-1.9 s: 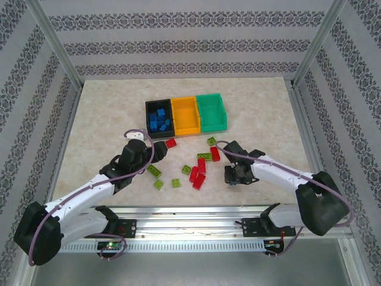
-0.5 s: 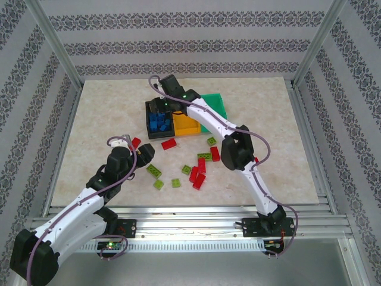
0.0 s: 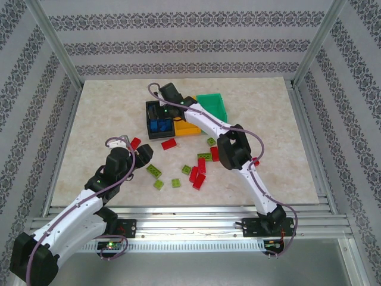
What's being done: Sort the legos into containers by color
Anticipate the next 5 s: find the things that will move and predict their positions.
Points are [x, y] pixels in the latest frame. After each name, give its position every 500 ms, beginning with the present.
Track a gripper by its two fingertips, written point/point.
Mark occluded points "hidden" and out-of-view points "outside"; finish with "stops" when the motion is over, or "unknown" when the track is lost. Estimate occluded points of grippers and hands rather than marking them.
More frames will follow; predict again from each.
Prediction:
medium green lego brick: hidden [229, 151] [229, 151] [229, 151] [228, 148] [214, 126] [205, 112] [204, 108] stops
robot's left gripper: [137, 153]/[149, 147] [139, 153]/[150, 148] [140, 154]/[152, 149] [143, 155]/[154, 149] [144, 155]/[155, 149] [145, 155]/[156, 149] [145, 155]/[157, 149] [147, 156]/[159, 150] stops
robot's right gripper: [152, 114]/[161, 113] [175, 123]/[184, 121] [219, 144]/[229, 145] [224, 150]/[234, 151] [225, 151]/[231, 152] [211, 106]/[218, 107] [210, 117]/[219, 118] [209, 138]/[218, 138] [207, 141]/[215, 139] [209, 140]/[215, 139] [210, 108]/[218, 109]

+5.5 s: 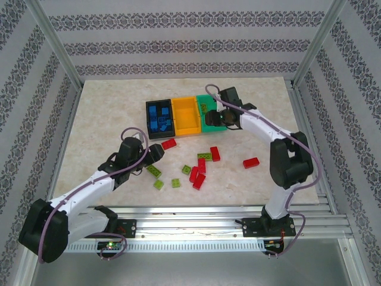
long green lego brick: [154, 171] [154, 171] [154, 171] [154, 171] [155, 169] [166, 159] [187, 138] [197, 128] [207, 118] [211, 114] [211, 114]
robot's left gripper: [150, 155]/[161, 150] [145, 158]/[158, 153] [141, 177]/[155, 173] [148, 174]/[162, 170] [150, 173]/[159, 171] [165, 160]/[171, 159] [189, 132]/[195, 131] [205, 106]/[215, 105] [195, 120]/[207, 119] [185, 143]/[198, 144] [196, 144]/[208, 148]
robot's right gripper: [208, 120]/[216, 120] [208, 140]/[216, 139] [206, 138]/[214, 138] [206, 138]/[214, 137] [205, 138]/[213, 138] [206, 138]/[213, 138] [220, 135]/[227, 137] stops

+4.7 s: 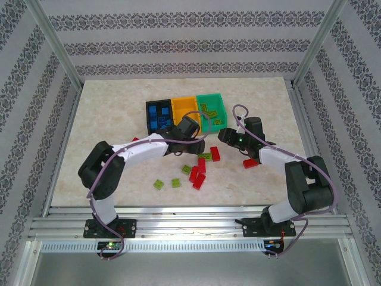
long green lego brick: [204, 157] [204, 157] [204, 157] hidden hidden hidden hidden hidden [211, 120] stops
robot's left gripper: [188, 144]/[200, 147] [201, 146]/[212, 152] [202, 148]/[210, 157] [199, 153]/[206, 161] [200, 152]/[203, 157] [205, 131]/[209, 135] [208, 106]/[217, 109] [198, 118]/[210, 122] [178, 144]/[191, 148] [160, 168]/[173, 170] [151, 181]/[163, 182]
robot's right gripper: [219, 134]/[226, 136] [219, 134]/[226, 136] [223, 136]/[230, 139] [227, 133]/[233, 137] [228, 132]/[233, 136] [228, 133]/[233, 137] [228, 132]/[233, 136] [228, 132]/[233, 136] [227, 132]/[233, 136] [225, 133]/[231, 137] [223, 134]/[229, 137]

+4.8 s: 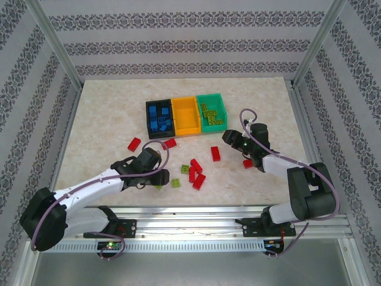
small green lego brick: [158, 185] hidden hidden hidden hidden hidden hidden [216, 117] stops
robot's left gripper: [153, 176]/[166, 177] [153, 181]/[162, 182] [153, 183]/[165, 184] [156, 186]/[163, 186] [171, 169]/[177, 169] [199, 130]/[205, 131] [208, 106]/[218, 108] [197, 126]/[211, 130] [181, 152]/[194, 155] [170, 175]/[183, 177] [168, 183]/[176, 183]

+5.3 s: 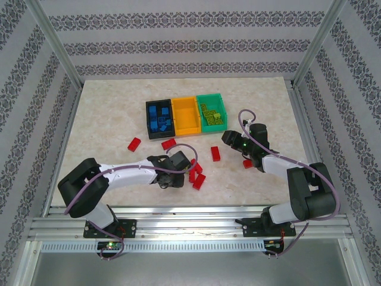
robot's left gripper: [173, 181]/[179, 181] [178, 168]/[184, 168] [193, 137]/[199, 138] [209, 108]/[214, 109] [207, 102]/[213, 102] [207, 100]/[219, 99] [200, 122]/[213, 124] [181, 158]/[193, 160] [175, 166]/[187, 168] [179, 168]/[188, 170] [181, 166]/[187, 168]

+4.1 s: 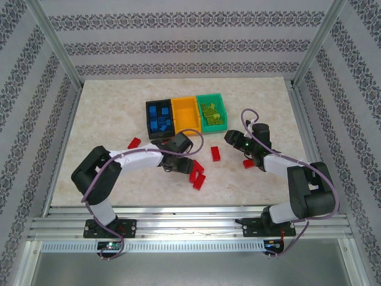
red lego brick: [251, 163] [251, 163] [251, 163] [251, 163] [251, 163] [251, 163] [251, 163] [251, 163] [251, 163] [251, 163] [236, 148]
robot's left gripper: [177, 167]/[189, 169] [180, 168]/[187, 169] [182, 164]/[188, 165] [203, 127]/[209, 128] [211, 106]/[218, 106] [201, 115]/[214, 117] [176, 130]/[189, 132] [147, 132]/[161, 134] [143, 136]/[157, 136] stops
robot's right gripper: [226, 134]/[232, 138] [226, 134]/[232, 138] [226, 135]/[232, 138] [226, 135]/[232, 138] [226, 135]/[232, 138] [226, 135]/[232, 138] [225, 135]/[231, 139] [230, 135]/[238, 138] [252, 150]/[262, 158] [250, 160]/[259, 168] [247, 159]/[255, 166]

